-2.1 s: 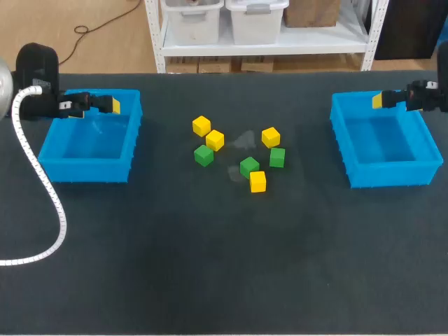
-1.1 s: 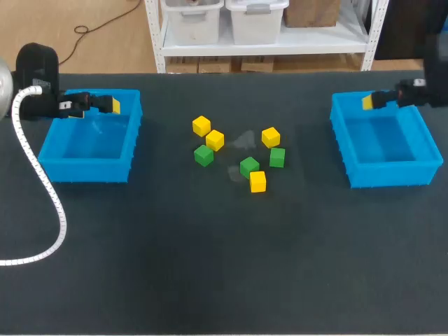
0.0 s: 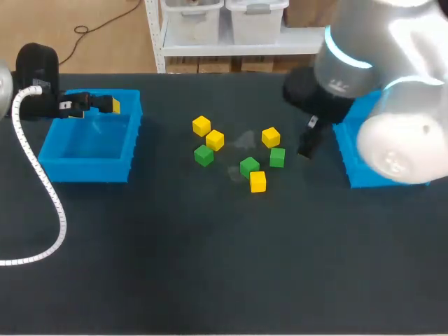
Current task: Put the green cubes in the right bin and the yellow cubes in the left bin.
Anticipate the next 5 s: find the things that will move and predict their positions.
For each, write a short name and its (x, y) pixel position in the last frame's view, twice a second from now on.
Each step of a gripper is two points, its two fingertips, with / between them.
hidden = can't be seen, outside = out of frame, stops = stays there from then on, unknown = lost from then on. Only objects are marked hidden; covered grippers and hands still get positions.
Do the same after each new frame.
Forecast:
green cube: (277, 158) (277, 158) (277, 158) (277, 158) (277, 158) (277, 158) hidden (355, 90) (380, 138) (386, 143) (386, 143)
robot's right gripper: (305, 153)/(323, 120) (290, 168)/(300, 134) (285, 167)/(298, 135) (272, 165)/(288, 135) (269, 172)/(285, 143) (275, 166)/(284, 151) (285, 124)/(293, 114) (359, 89)/(372, 81) (366, 113)/(392, 101) (296, 114)/(336, 95) (242, 150)/(279, 134)

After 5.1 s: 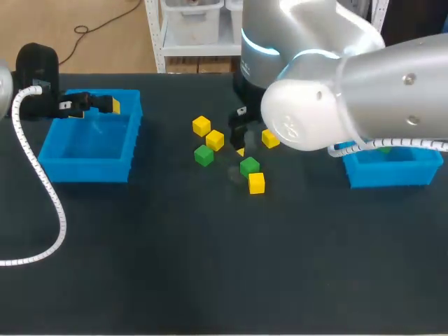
green cube: (386, 143) (386, 143) (386, 143) (386, 143) (386, 143) (386, 143) (395, 141) (401, 139) (401, 139) (401, 139) hidden
green cube: (249, 167) (249, 167) (249, 167) (254, 166) (290, 142) (346, 103) (364, 129) (361, 156) stops
robot's left gripper: (83, 115)/(116, 111) (83, 115)/(116, 111) (83, 115)/(116, 111) (83, 115)/(116, 111) (83, 115)/(116, 111) (84, 122)/(117, 118) (87, 127)/(120, 124) (79, 118)/(113, 114) stops
robot's right gripper: (243, 152)/(279, 137) (241, 160)/(274, 144) (241, 173)/(274, 157) (244, 173)/(268, 162) (249, 150)/(261, 145) (320, 76)/(334, 74) (377, 107)/(398, 110) (296, 101)/(336, 93) (240, 135)/(273, 119) (206, 147)/(235, 126) (203, 164)/(227, 140)

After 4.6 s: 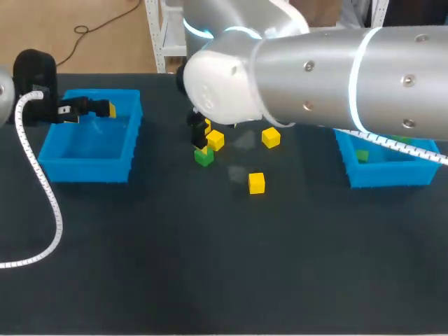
green cube: (204, 155) (204, 155) (204, 155) (204, 155) (201, 159) (207, 137) (259, 81) (344, 69) (383, 99) (374, 118) (356, 137)
robot's right gripper: (205, 150)/(232, 127) (203, 165)/(227, 141) (196, 167)/(220, 144) (192, 169)/(214, 147) (192, 173)/(211, 154) (196, 160)/(204, 152) (246, 75)/(257, 69) (342, 68)/(356, 67) (375, 106)/(390, 108) (377, 104)/(401, 107) (368, 101)/(411, 107)

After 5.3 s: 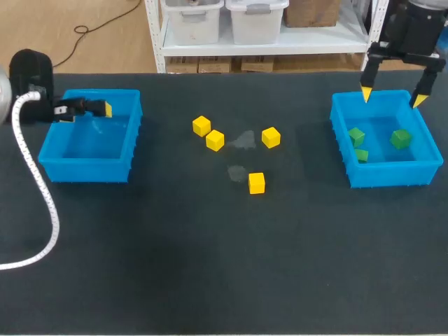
yellow cube: (257, 183) (257, 183) (257, 183) (257, 183) (257, 183) (257, 183) (256, 183) (249, 173) (213, 132) (126, 96) (84, 119)
robot's left gripper: (74, 119)/(109, 114) (118, 128)/(152, 145) (179, 141)/(200, 173) (210, 140)/(216, 175) (231, 149)/(240, 179) (239, 159)/(247, 190) (245, 162)/(257, 193) (250, 170)/(257, 184) (217, 122)/(224, 132) (113, 86)/(125, 95) (78, 97)/(100, 112)

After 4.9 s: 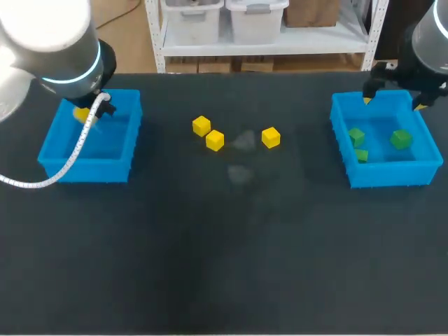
yellow cube: (83, 114) (87, 137) stops
yellow cube: (215, 140) (215, 140) (215, 140) (215, 140) (215, 140) (215, 140) (215, 140) (216, 141) (199, 118) (129, 98) (104, 133)
robot's left gripper: (77, 101)/(93, 112) (123, 87)/(155, 115) (187, 114)/(218, 138) (200, 119)/(231, 140) (197, 123)/(229, 141) (201, 130)/(233, 147) (202, 134)/(234, 150) (206, 137)/(228, 149) (210, 123)/(219, 130) (122, 92)/(135, 98) (82, 115)/(105, 124)

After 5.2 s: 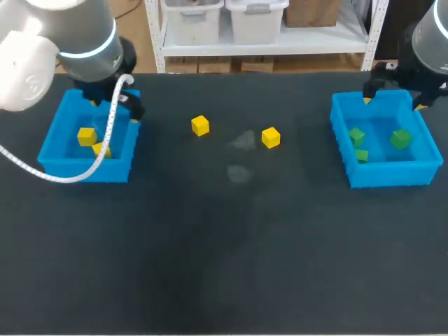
yellow cube: (200, 126) (200, 126) (200, 126) (200, 126) (200, 126) (198, 114) (175, 120) (139, 142) (111, 160) hidden hidden
robot's left gripper: (99, 106)/(132, 120) (163, 100)/(195, 120) (188, 115)/(217, 136) (185, 116)/(213, 136) (184, 118)/(208, 134) (203, 121)/(212, 129) (136, 84)/(147, 92) (77, 103)/(96, 112) (138, 72)/(172, 95) (222, 111)/(250, 136) (241, 118)/(266, 142)

